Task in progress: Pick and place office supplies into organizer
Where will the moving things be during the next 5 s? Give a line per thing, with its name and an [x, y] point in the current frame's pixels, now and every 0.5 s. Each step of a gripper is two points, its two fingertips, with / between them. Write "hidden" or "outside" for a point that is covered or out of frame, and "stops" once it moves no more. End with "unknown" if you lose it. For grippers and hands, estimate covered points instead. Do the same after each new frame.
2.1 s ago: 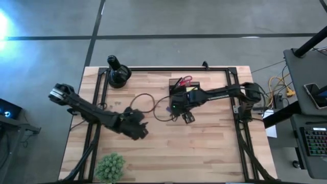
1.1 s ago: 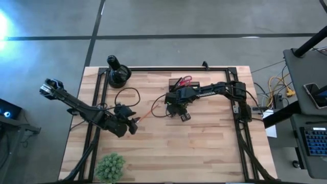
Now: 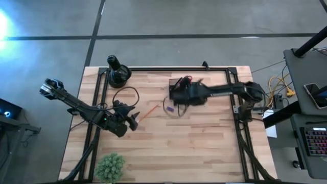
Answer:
robot's left gripper: [135, 107]/[139, 112] [138, 108]/[142, 112] [148, 116]/[152, 120] [151, 121]/[154, 126] [151, 122]/[154, 127] [151, 122]/[154, 127] [151, 124]/[154, 129] [151, 128]/[153, 133] stops
robot's right gripper: [193, 87]/[193, 86] [193, 73]/[193, 73] [187, 78]/[187, 77] [184, 78]/[184, 77] [180, 78]/[179, 78] [179, 82]/[178, 81] [185, 86]/[182, 81] [174, 111]/[178, 105] [169, 111]/[172, 106] [168, 111]/[169, 108] [177, 107]/[177, 107]

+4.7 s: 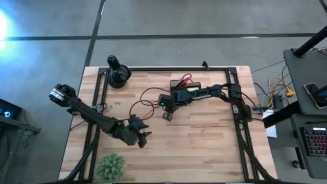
robot's left gripper: [149, 127]/[152, 133] [149, 127]/[152, 132] [149, 126]/[152, 131] [149, 126]/[152, 131] [149, 126]/[152, 131] [149, 126]/[152, 131] [149, 125]/[152, 131] [149, 126]/[152, 131] [149, 126]/[152, 131] [150, 125]/[152, 130] [145, 117]/[148, 122]
robot's right gripper: [170, 110]/[170, 110] [183, 106]/[183, 106] [190, 111]/[189, 107] [186, 110]/[184, 106] [184, 109]/[183, 105] [184, 108]/[183, 104] [185, 103]/[185, 103] [180, 94]/[180, 94] [180, 95]/[180, 93] [178, 95]/[179, 89] [179, 91]/[181, 85]

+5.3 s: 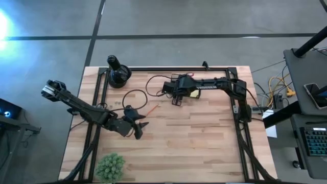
robot's left gripper: [146, 117]/[148, 122] [152, 106]/[155, 111] [160, 87]/[163, 91] [163, 84]/[164, 89] stops
robot's right gripper: [177, 94]/[179, 88] [184, 98]/[186, 91] [205, 82]/[210, 77] [208, 81]/[213, 77] [208, 82]/[214, 78] [208, 80]/[214, 77] [208, 81]/[214, 77] [209, 81]/[214, 78] [211, 83]/[217, 80] stops

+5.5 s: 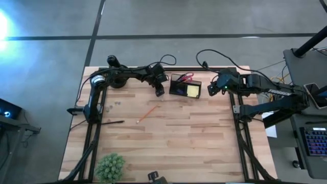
robot's right gripper: [211, 83]/[217, 80] [211, 83]/[217, 80] [212, 83]/[218, 80] [215, 80]/[221, 77] [215, 79]/[221, 77] [215, 79]/[221, 77] [215, 79]/[221, 77] stops

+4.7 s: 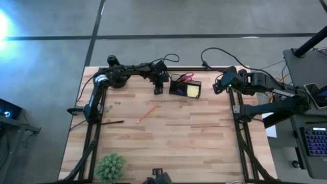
robot's left gripper: [163, 85]/[163, 87] [163, 86]/[163, 87] [169, 82]/[169, 83] [176, 88]/[176, 88] [176, 88]/[177, 90] [164, 90]/[165, 93] [160, 92]/[163, 94] [161, 97]/[164, 98] stops

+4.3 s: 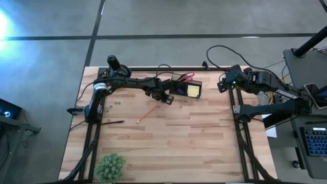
robot's left gripper: [162, 98]/[165, 100] [162, 99]/[165, 100] [163, 99]/[164, 100] [171, 91]/[172, 91] [175, 87]/[176, 87] [174, 86]/[177, 87] [159, 99]/[161, 103] [152, 104]/[155, 107] [152, 107]/[154, 109] [153, 108]/[153, 109] [155, 106]/[155, 106]

